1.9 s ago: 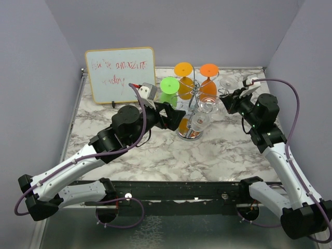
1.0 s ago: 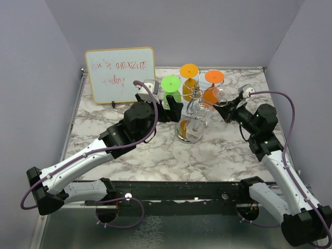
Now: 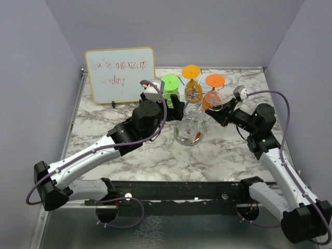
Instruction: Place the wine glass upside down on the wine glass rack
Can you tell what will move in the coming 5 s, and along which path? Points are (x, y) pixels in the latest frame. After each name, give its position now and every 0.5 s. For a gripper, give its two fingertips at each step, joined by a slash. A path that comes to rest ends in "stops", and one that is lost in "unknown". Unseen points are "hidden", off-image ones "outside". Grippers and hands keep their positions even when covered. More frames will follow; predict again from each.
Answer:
clear wine glass: (210, 112) (210, 117) (210, 120) (208, 123) (209, 124) (214, 118) (216, 118) stops
green wine glass: (171, 91) (175, 90) (178, 88) (182, 87) stops
yellow-orange wine glass: (192, 84) (196, 85) (201, 87) (206, 88) (206, 88) (205, 87) stops
dark orange wine glass: (212, 93) (215, 97) (218, 100) stops
robot's left gripper: (165, 101)/(184, 103) (166, 102)/(184, 104) (166, 101)/(183, 103) (166, 101)/(183, 103) (166, 100)/(183, 102) (165, 100)/(183, 102) (162, 100)/(182, 101) (151, 101)/(171, 103) (121, 113)/(142, 109) (107, 131)/(118, 126) (107, 137)/(118, 131)
robot's right gripper: (207, 109)/(207, 109) (206, 113)/(206, 113) (206, 116)/(206, 116) (205, 120)/(205, 119) (207, 121)/(207, 121) (211, 115)/(212, 115) (208, 118)/(212, 113) (211, 125)/(218, 118) (222, 126)/(232, 121) (237, 117)/(249, 116) (246, 105)/(257, 105)

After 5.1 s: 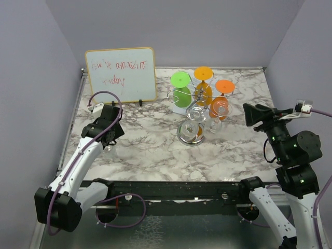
ribbed clear wine glass: (109, 150) (109, 150) (113, 134) (118, 115) (125, 82) (122, 63) (128, 65) (128, 69) (132, 74) (144, 81) (150, 93)
robot's left gripper: (107, 138)/(118, 132) (109, 142)/(117, 137) (114, 142)/(114, 142) (118, 107)/(118, 107) (124, 75)/(124, 75) (116, 65)/(116, 65) (119, 69)/(119, 69) (121, 72)/(121, 72) (127, 77)/(127, 80) (131, 96)/(141, 103) (134, 103)/(145, 123)
robot's right gripper: (246, 102)/(257, 103) (247, 96)/(258, 98) (242, 91)/(253, 92) (218, 78)/(224, 76) (172, 74)/(178, 71) (143, 67)/(148, 69) (132, 64)/(130, 68) (126, 61)/(124, 64) (126, 70)/(129, 70) (139, 73)/(147, 69) (138, 95)/(146, 85)

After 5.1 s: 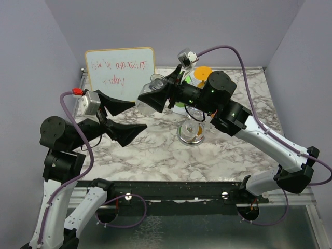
ribbed clear wine glass: (151, 95) (153, 99) (153, 101) (149, 105) (148, 105) (147, 112) (149, 115) (164, 115) (172, 114) (176, 109) (176, 104)
robot's left gripper: (137, 104)/(147, 124) (141, 103)/(150, 120) (143, 103)/(153, 118) (149, 107)/(155, 122) (150, 111)/(154, 123) (150, 115)/(154, 126) (149, 116)/(154, 127) (166, 120)/(171, 131) (172, 115)/(179, 126) (173, 110)/(181, 119) (174, 105)/(183, 114)
robot's right gripper: (139, 97)/(147, 86) (141, 102)/(148, 90) (142, 106)/(149, 94) (138, 112)/(143, 101) (137, 110)/(143, 100) (140, 95)/(150, 85) (153, 87)/(167, 78) (175, 80)/(189, 73) (190, 81)/(202, 74) (188, 81)/(200, 75) (185, 82)/(197, 76)

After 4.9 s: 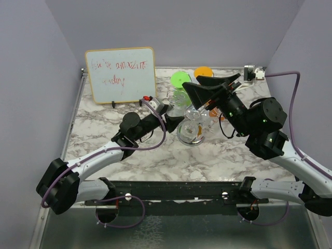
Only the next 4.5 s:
ribbed clear wine glass: (177, 105) (172, 99) (166, 104) (167, 107) (169, 110) (171, 109) stops
robot's left gripper: (175, 106)/(183, 116) (169, 100)/(179, 107) (164, 104)/(174, 111) (165, 108)/(175, 118) (168, 109)/(178, 119) (167, 108)/(179, 121) (159, 108)/(174, 119) (137, 119)/(154, 121) (97, 114)/(118, 113) (81, 119)/(104, 117)
robot's right gripper: (185, 82)/(197, 76) (183, 84)/(195, 77) (182, 84)/(195, 78) (182, 84)/(195, 78) (182, 84)/(195, 78) (184, 84)/(197, 78) (186, 87)/(200, 81) (218, 94)/(235, 94) (243, 114)/(266, 120) (263, 120)/(286, 126)

